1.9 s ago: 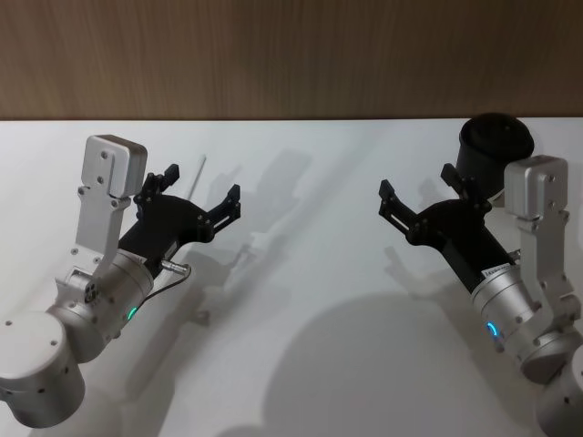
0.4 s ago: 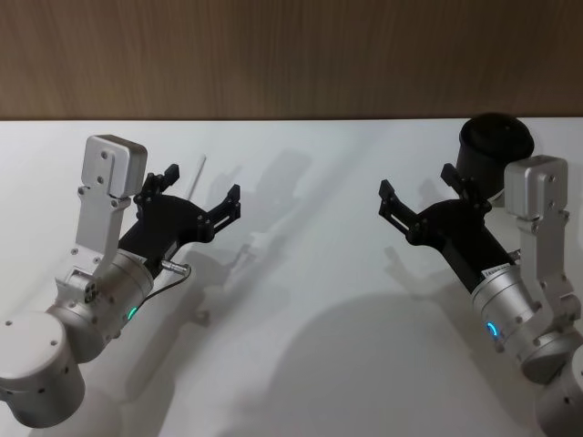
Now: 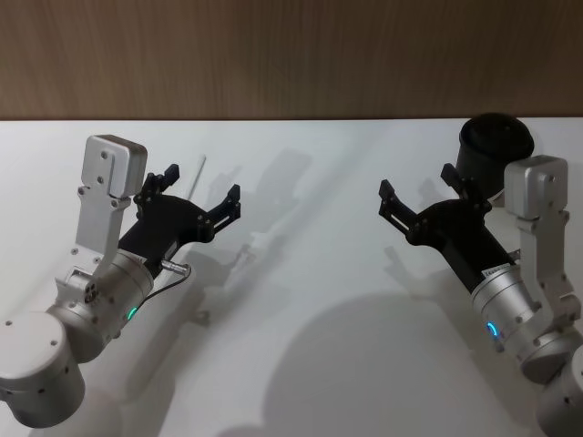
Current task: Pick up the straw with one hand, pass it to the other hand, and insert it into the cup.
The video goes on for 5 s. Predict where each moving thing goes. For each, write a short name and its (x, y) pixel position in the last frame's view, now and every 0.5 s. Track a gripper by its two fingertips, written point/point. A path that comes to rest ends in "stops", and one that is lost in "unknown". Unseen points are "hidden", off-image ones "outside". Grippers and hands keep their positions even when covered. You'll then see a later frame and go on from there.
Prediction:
left gripper: (175, 168)/(236, 188) (175, 168)/(236, 188) (160, 179)/(222, 196) (143, 196)/(205, 207) (132, 212)/(194, 218) (130, 225)/(192, 230) (130, 231)/(191, 237) (131, 234)/(192, 240) (132, 236)/(194, 243) (135, 237)/(196, 245) (136, 239)/(197, 247)

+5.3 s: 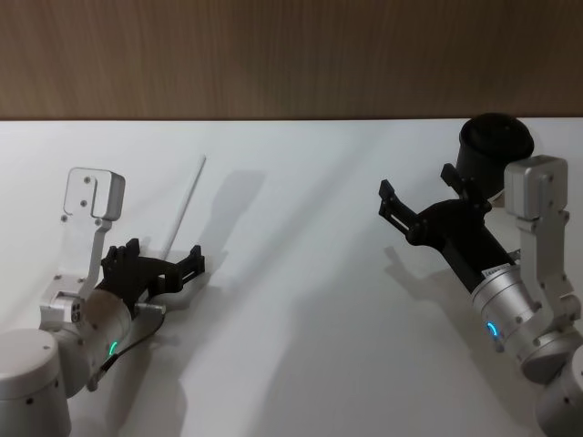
left gripper: (136, 240)/(197, 248) (134, 240)/(196, 248) (133, 239)/(195, 246) (132, 238)/(194, 245) (132, 237)/(194, 243) (140, 233)/(202, 240) (145, 230)/(207, 238) (140, 234)/(202, 240) (138, 234)/(200, 241) (142, 234)/(188, 240) (145, 234)/(184, 240)

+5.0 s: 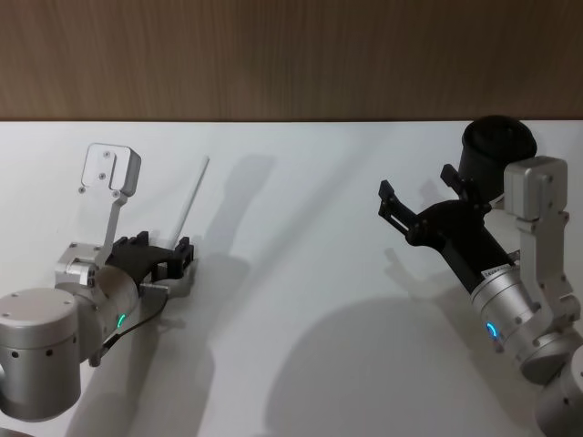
white straw: (183, 218) (183, 218) (183, 217) (182, 217) (181, 217) (181, 217) (182, 217) (182, 217) (188, 208) (203, 188) (228, 147)
left gripper: (145, 234)/(184, 240) (148, 234)/(181, 240) (151, 235)/(179, 240) (154, 236)/(176, 240) (157, 237)/(174, 240) (160, 238)/(172, 240) (163, 239)/(170, 240) (164, 239)/(169, 240) (168, 233)/(174, 235) (177, 218)/(184, 220) (191, 188)/(199, 190)

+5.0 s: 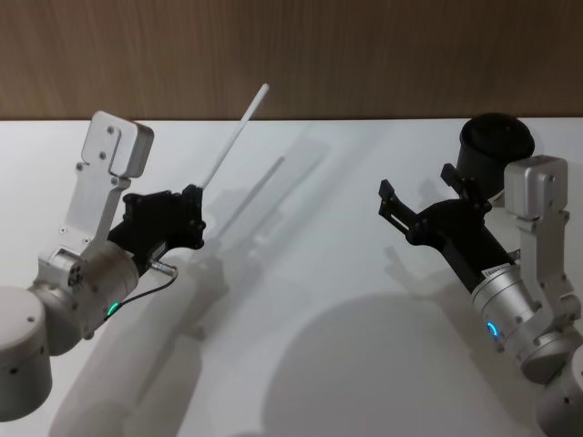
white straw: (228, 147) (268, 128) (302, 115) (315, 110) (318, 109) stops
left gripper: (191, 188)/(199, 190) (226, 166)/(234, 171) (254, 155)/(261, 161) (264, 152)/(271, 157) stops
right gripper: (384, 182)/(447, 167) (384, 182)/(447, 167) (384, 182)/(447, 167) (386, 176)/(449, 162) (399, 133)/(461, 124) (408, 97)/(469, 95) (399, 92)/(451, 106) (366, 105)/(407, 132) (320, 108)/(354, 152) (307, 95)/(340, 138) (302, 84)/(334, 127)

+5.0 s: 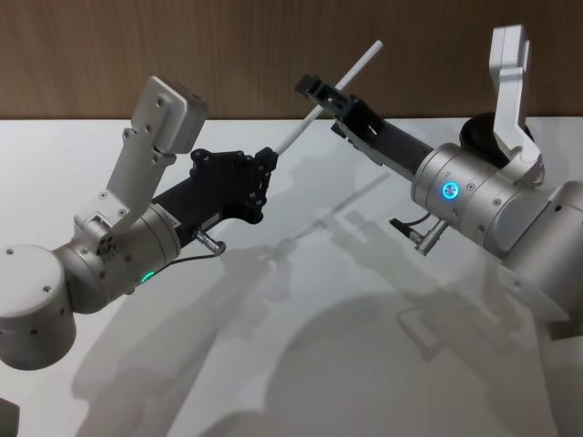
white straw: (320, 107) (320, 107) (320, 107) (322, 110) (326, 114) (332, 109) (344, 100) (365, 85) (404, 63) (465, 36) (529, 18)
left gripper: (267, 150)/(274, 156) (267, 150)/(274, 156) (267, 150)/(274, 156) (267, 150)/(274, 156) (267, 149)/(276, 156) (265, 145)/(283, 158) (260, 140)/(291, 162) (251, 134)/(300, 169) stops
right gripper: (302, 84)/(334, 127) (305, 84)/(338, 125) (307, 84)/(337, 119) (314, 89)/(332, 111) (322, 95)/(330, 106) (327, 94)/(333, 102) (340, 82)/(346, 88) (366, 55)/(373, 58) (408, 23)/(416, 25) (470, 1)/(479, 2) (532, 0)/(542, 0)

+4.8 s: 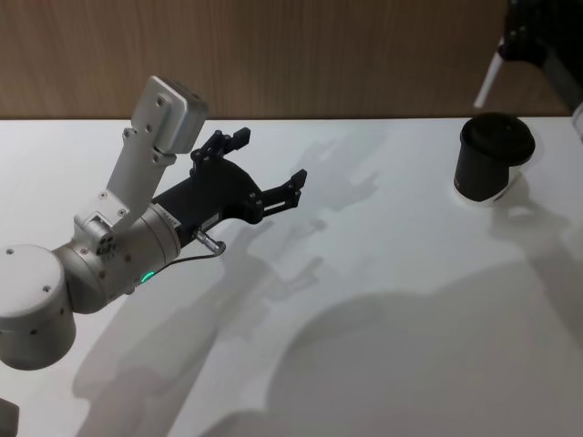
white straw: (513, 19) (552, 15) (561, 25) (561, 30) (551, 33) (544, 39) (535, 55) (522, 78) (510, 100) (507, 106) (507, 106)
left gripper: (247, 131)/(303, 172) (247, 131)/(303, 172) (247, 131)/(303, 172) (247, 131)/(303, 172) (247, 131)/(303, 172) (247, 131)/(303, 172) (247, 131)/(303, 172) (247, 131)/(303, 172) (247, 131)/(303, 172) (248, 129)/(305, 170) (250, 113)/(308, 152)
right gripper: (516, 0)/(526, 0) (556, 0)/(566, 0) (563, 0)/(574, 1) (562, 3)/(573, 5) (552, 7)/(563, 9) (546, 11)/(557, 14) (538, 16)/(557, 16) (528, 21)/(559, 16) (517, 26)/(562, 16) (507, 29)/(568, 16) (493, 43)/(563, 27)

